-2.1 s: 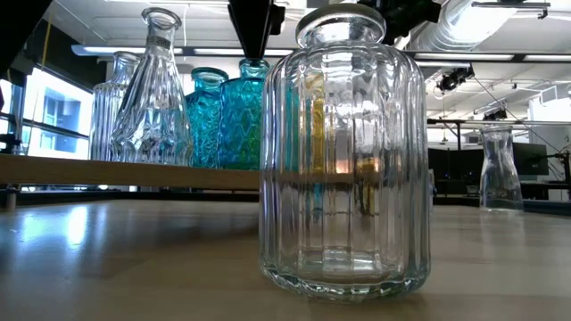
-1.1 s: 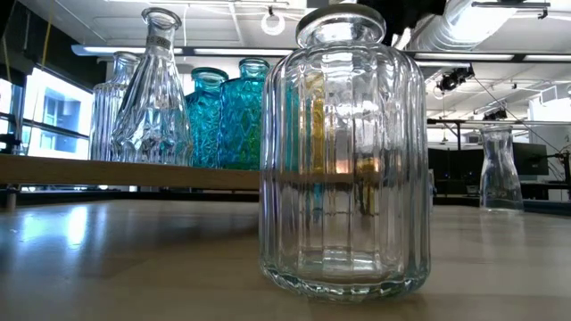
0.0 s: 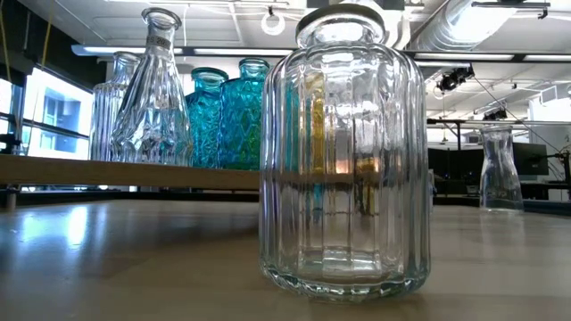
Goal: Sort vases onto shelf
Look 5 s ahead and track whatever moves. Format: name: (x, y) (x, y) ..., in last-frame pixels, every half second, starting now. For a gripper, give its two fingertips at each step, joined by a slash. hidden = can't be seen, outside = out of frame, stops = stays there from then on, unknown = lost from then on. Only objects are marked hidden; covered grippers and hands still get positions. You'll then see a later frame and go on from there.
teal diamond-pattern vase: (252, 117) (252, 117) (252, 117) (252, 117) (252, 117) (251, 117) (249, 117) (245, 117) (235, 119) stops
robot's right gripper: outside outside outside outside (295, 49)/(295, 49) (284, 83)/(284, 83) (266, 75)/(266, 75) (259, 78)/(259, 78) (252, 71)/(252, 71) (247, 59)/(247, 59) (243, 64)/(243, 64)

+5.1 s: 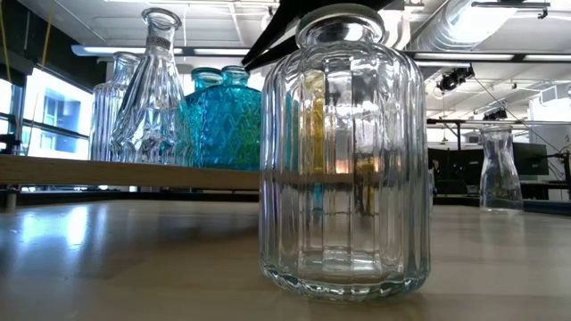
robot's right gripper: (242, 64)/(242, 64) (239, 60)/(239, 60) outside outside (295, 77)/(295, 77) (279, 119)/(280, 130) (283, 125)/(286, 137) (307, 90)/(312, 101) (338, 37)/(344, 49) (351, 21)/(356, 32) (350, 21)/(356, 32)

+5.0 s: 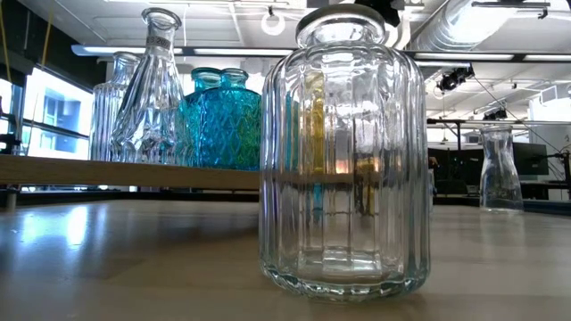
robot's right gripper: (350, 21)/(356, 32) (350, 21)/(356, 32) (350, 21)/(356, 32) (341, 17)/(346, 27) (332, 12)/(335, 20) (347, 3)/(346, 17) (367, 53)/(370, 64) (374, 68)/(379, 74) (383, 79)/(385, 84) (381, 71)/(383, 79) (382, 65)/(385, 74)

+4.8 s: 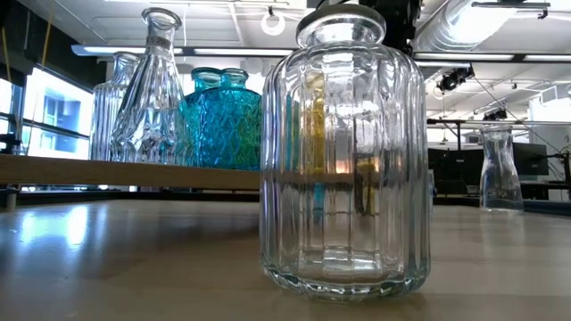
clear ribbed glass jar vase: (344, 155) (344, 155) (345, 155) (347, 153) (360, 148) (396, 119) (375, 13) (178, 16) (181, 42) (184, 69) (187, 85)
robot's left gripper: outside outside (325, 14)/outside (322, 53)/(352, 1) (334, 43)/(352, 8) (361, 5)/outside outside outside (182, 2)/outside (199, 12)/(202, 7) (192, 13)/(196, 8)
robot's right gripper: (382, 67)/(385, 76) (383, 63)/(385, 72) (383, 63)/(385, 72) (383, 63)/(385, 72) (383, 63)/(385, 72) (385, 60)/(386, 70) (388, 52)/(389, 62) (390, 49)/(390, 59) (390, 49)/(391, 59) (390, 49)/(391, 59) (394, 42)/(394, 53)

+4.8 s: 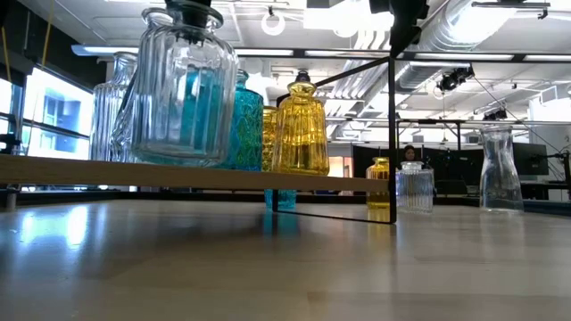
robot's left gripper: (192, 13)/(195, 8) (192, 15)/(199, 6) (194, 17)/(201, 7) (191, 16)/(197, 5) (193, 16)/(197, 5) outside outside outside outside outside outside

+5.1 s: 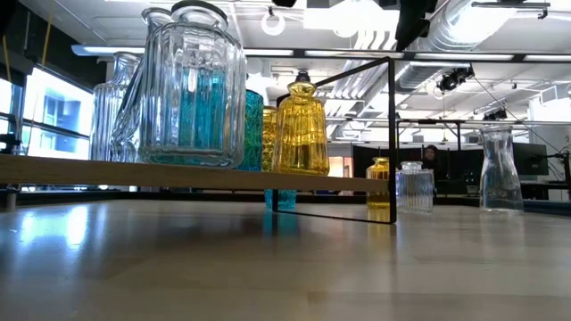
clear ribbed glass jar vase: (194, 86) (189, 89) (184, 91) (181, 91) stops
robot's left gripper: outside outside (209, 3)/(209, 3) (202, 6)/(202, 6) (221, 17)/(221, 17) outside outside outside outside outside (111, 26)/(111, 26)
robot's right gripper: (397, 41)/(398, 51) (397, 41)/(398, 51) (397, 41)/(398, 51) (397, 41)/(398, 51) (397, 40)/(398, 50) (398, 40)/(399, 50) (397, 40)/(399, 50) (373, 54)/(378, 65) (340, 56)/(351, 69) outside/(362, 11) (399, 1)/(414, 10)

